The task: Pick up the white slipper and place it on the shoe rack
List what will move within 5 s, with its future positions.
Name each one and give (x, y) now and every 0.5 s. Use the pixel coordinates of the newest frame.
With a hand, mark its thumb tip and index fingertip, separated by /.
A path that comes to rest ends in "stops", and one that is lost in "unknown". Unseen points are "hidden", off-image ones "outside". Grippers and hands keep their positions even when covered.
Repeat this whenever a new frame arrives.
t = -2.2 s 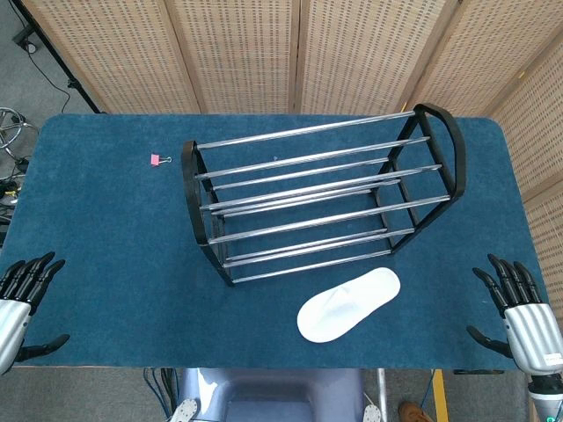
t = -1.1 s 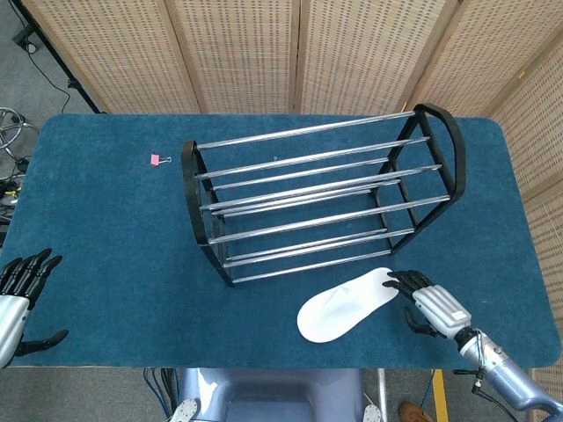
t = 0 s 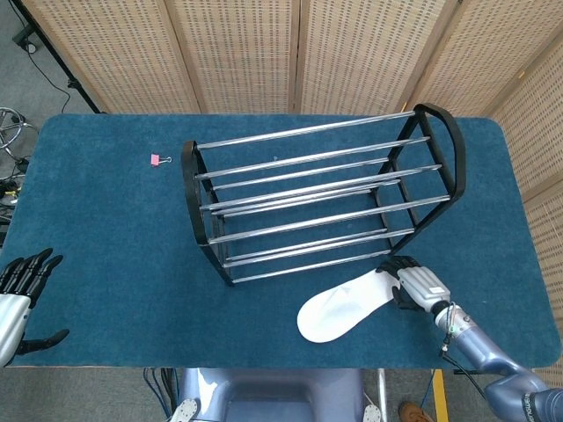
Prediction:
white slipper: (347, 305) (346, 309) (348, 316) (348, 316) (348, 316) (342, 321) (333, 325) stops
right robot hand: (393, 288)/(376, 272) (400, 293)/(384, 280) (405, 307)/(393, 298) (403, 322)/(389, 316) (406, 307)/(395, 299) (397, 322)/(387, 322) (389, 331)/(378, 333) (386, 330)/(365, 309) (370, 327)/(339, 300) (350, 325)/(320, 303) (338, 326)/(317, 312)

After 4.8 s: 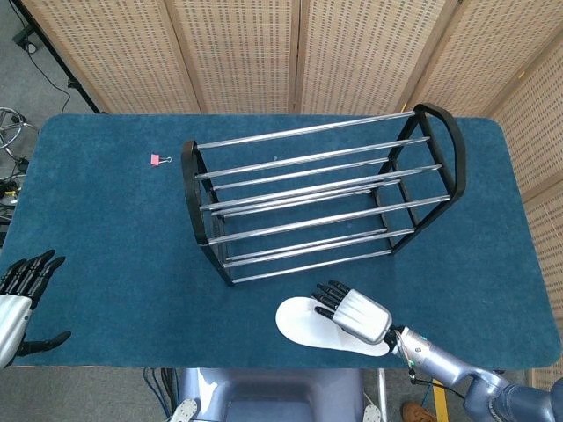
white slipper: (332, 326) (334, 327) (352, 322) (360, 305) (362, 289) (354, 277) (347, 269) (341, 263) (335, 253) (333, 246) (337, 240)
right robot hand: (338, 324)/(315, 309) (338, 329)/(320, 317) (354, 316)/(342, 308) (366, 298)/(356, 288) (368, 279)/(361, 269) (362, 268)/(356, 257) (355, 261)/(349, 249) (349, 255)/(343, 241) (342, 249)/(336, 234) (343, 246)/(337, 228) (349, 238)/(343, 220)

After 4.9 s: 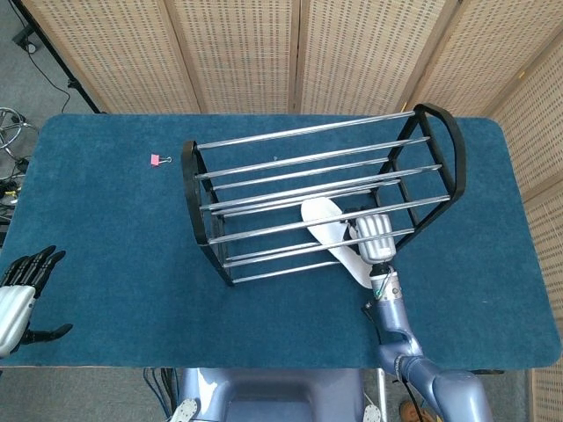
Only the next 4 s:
left robot hand: (72, 325)/(65, 251) (72, 326)/(66, 252) (72, 325)/(66, 252) (71, 325)/(65, 252) (71, 326)/(64, 252) (71, 327)/(65, 253) (73, 329)/(69, 255) (75, 331)/(71, 256) (78, 334)/(75, 260)
right robot hand: (348, 239)/(342, 221) (351, 229)/(347, 214) (350, 224)/(346, 210) (343, 223)/(339, 208) (338, 229)/(338, 204) (335, 246)/(338, 214) (337, 272)/(339, 230) (346, 301)/(339, 271) (394, 314)/(383, 289)

